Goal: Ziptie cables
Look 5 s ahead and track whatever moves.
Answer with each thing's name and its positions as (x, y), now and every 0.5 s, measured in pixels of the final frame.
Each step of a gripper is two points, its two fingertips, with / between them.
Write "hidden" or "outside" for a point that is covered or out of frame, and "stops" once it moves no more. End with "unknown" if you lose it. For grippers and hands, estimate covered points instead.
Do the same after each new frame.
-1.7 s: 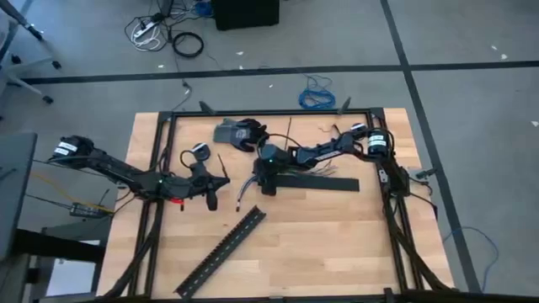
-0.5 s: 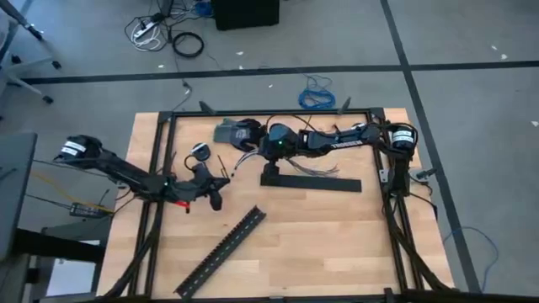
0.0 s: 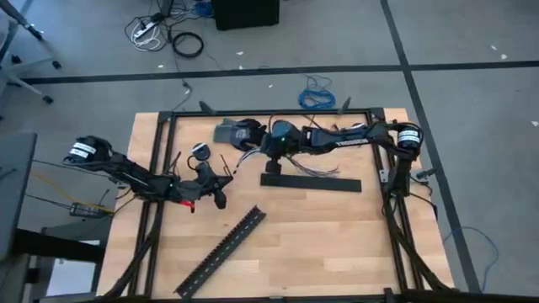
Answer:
multicolored cable bundle: (284, 163) (282, 167) (280, 170) stops
black zip tie: (227, 166) (228, 165) (229, 164) (231, 166) (234, 168) (237, 171) (238, 172) (240, 173) (241, 173) (243, 173) (245, 170)
left gripper: (233, 177)/(233, 178) (236, 176)/(236, 178) (238, 176)/(238, 178) (240, 177)/(240, 179) (241, 180)/(241, 181) (243, 182)/(243, 183) (245, 182)/(245, 184) (247, 183)/(247, 184) (247, 183)/(247, 185) (246, 179)/(248, 187) (241, 172)/(245, 180)
right gripper: (258, 149)/(259, 151) (255, 157)/(256, 160) (253, 166)/(254, 168) (248, 167)/(250, 172) (243, 165)/(244, 173) (237, 162)/(239, 173) (236, 162)/(238, 172) (235, 164)/(237, 170) (236, 167)/(237, 169) (239, 169)/(240, 171) (241, 163)/(242, 165)

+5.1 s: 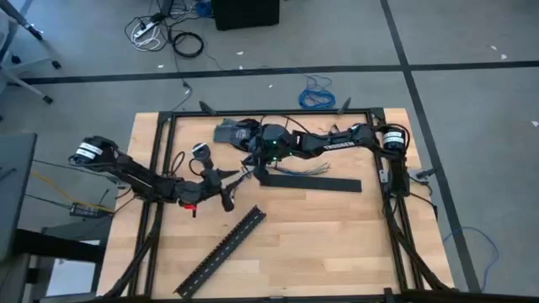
left gripper: (240, 171)/(244, 178) (237, 160)/(242, 167) (237, 162)/(242, 168) (240, 164)/(241, 166) stops
right gripper: (241, 162)/(242, 163) (237, 157)/(237, 160) (235, 158)/(236, 161) (234, 160)/(235, 162) (232, 159)/(233, 161) (230, 151)/(230, 153) (234, 156)/(236, 160) (237, 160)/(240, 167) (236, 161)/(239, 169) (237, 163)/(238, 166) (235, 161)/(236, 163)

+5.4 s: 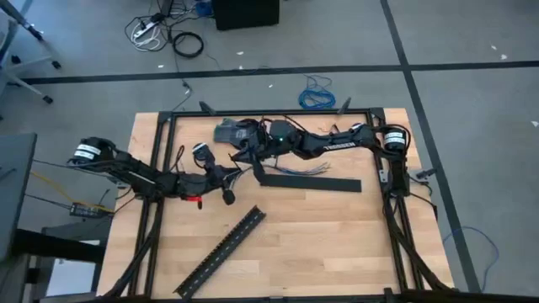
black zip tie: (236, 163) (236, 161) (238, 161) (239, 162) (238, 160) (238, 158) (238, 156) (238, 153) stops
right gripper: (231, 157)/(232, 160) (231, 154)/(232, 156) (233, 153)/(234, 155) (234, 155)/(235, 157) (232, 151)/(233, 152) (232, 150)/(233, 151) (232, 149)/(233, 150) (233, 146)/(234, 147) (235, 139)/(236, 141) (237, 134)/(238, 136) (237, 134)/(238, 136)

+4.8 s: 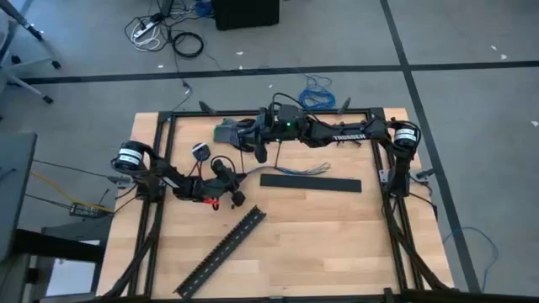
multicolored cable bundle: (277, 172) (277, 172) (277, 171) (277, 171) (275, 172) (266, 176) (257, 180) (248, 183) (242, 182) stops
black slotted cable duct: (221, 252) (221, 252) (221, 252) (221, 252) (221, 252) (221, 252) (221, 252) (221, 252) (221, 252) (220, 252) (226, 222)
black zip tie: (241, 151) (241, 151) (243, 155) (248, 160) (249, 162) (240, 153) (230, 144) (220, 136) (213, 135) stops
left gripper: (247, 173)/(248, 175) (247, 174)/(248, 176) (247, 172)/(248, 174) (247, 169)/(248, 171) (246, 167)/(246, 169) (239, 170)/(240, 171) (233, 172)/(233, 174) (227, 174)/(227, 176) (223, 174)/(223, 176) stops
right gripper: (237, 134)/(238, 136) (237, 134)/(238, 136) (239, 136)/(241, 141) (242, 140)/(246, 148) (247, 145)/(253, 156) (260, 156)/(265, 167) (273, 166)/(278, 179) (279, 181)/(283, 195) (260, 210)/(263, 223) (261, 211)/(263, 221) (266, 208)/(268, 214)

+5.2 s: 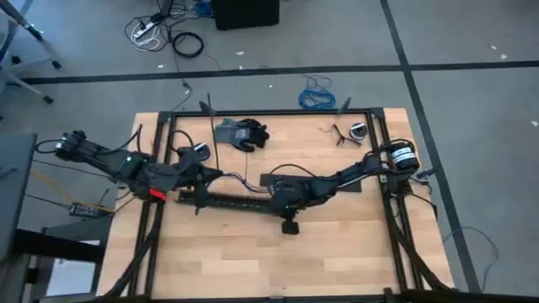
multicolored cable bundle: (241, 180) (238, 176) (239, 175) (237, 174) (281, 166) (296, 164) (292, 166) (290, 167) (289, 166) (287, 167) (280, 176)
black slotted cable duct: (231, 202) (262, 206) stops
black zip tie: (213, 133) (209, 130) (210, 129) (242, 143) (290, 118) (312, 108) (312, 110) (312, 113) (312, 114) (311, 118) (299, 143)
left gripper: (223, 172)/(223, 173) (222, 168)/(222, 171) (224, 167)/(224, 169) (248, 170)/(248, 172) (286, 157)/(286, 160) (301, 152)/(301, 155) (299, 153)/(299, 155) (296, 153)/(296, 156) (296, 153)/(296, 156) (292, 156)/(292, 158) (278, 166)/(278, 169)
right gripper: (271, 206)/(272, 210) (299, 206)/(299, 210) (296, 210)/(297, 215) (309, 202)/(312, 212) (312, 195)/(320, 207) (310, 191)/(317, 208) (301, 192)/(307, 210) (293, 197)/(299, 209) (293, 192)/(296, 199) (293, 183)/(295, 188) (292, 188)/(294, 191)

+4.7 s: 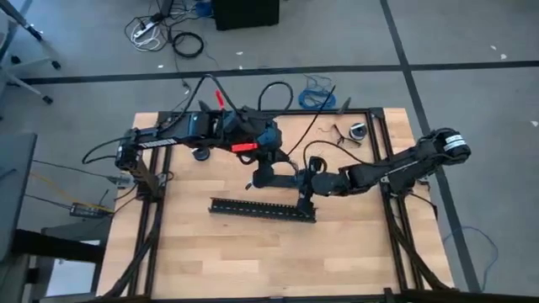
multicolored cable bundle: (286, 168) (275, 181) (270, 193) (265, 204) (262, 210) (263, 211) (264, 211) (265, 210) (267, 209) stops
black zip tie: (311, 121) (291, 158) (270, 174) (248, 191) (236, 200) (238, 201) (239, 201) (238, 194) (237, 188) (235, 195) (236, 198)
left gripper: (290, 157)/(290, 160) (269, 173)/(269, 175) (255, 185)/(255, 188) (241, 198)/(241, 200) (233, 205)/(233, 208) (236, 206)/(236, 208) (237, 205)/(237, 209) stops
right gripper: (294, 182)/(296, 186) (291, 192)/(293, 194) (276, 200)/(277, 203) (260, 208)/(261, 211) (250, 212)/(251, 215) (251, 213)/(251, 216) (251, 216)/(252, 219) (255, 216)/(255, 219) (258, 213)/(258, 216) (255, 207)/(256, 210) (255, 206)/(256, 210)

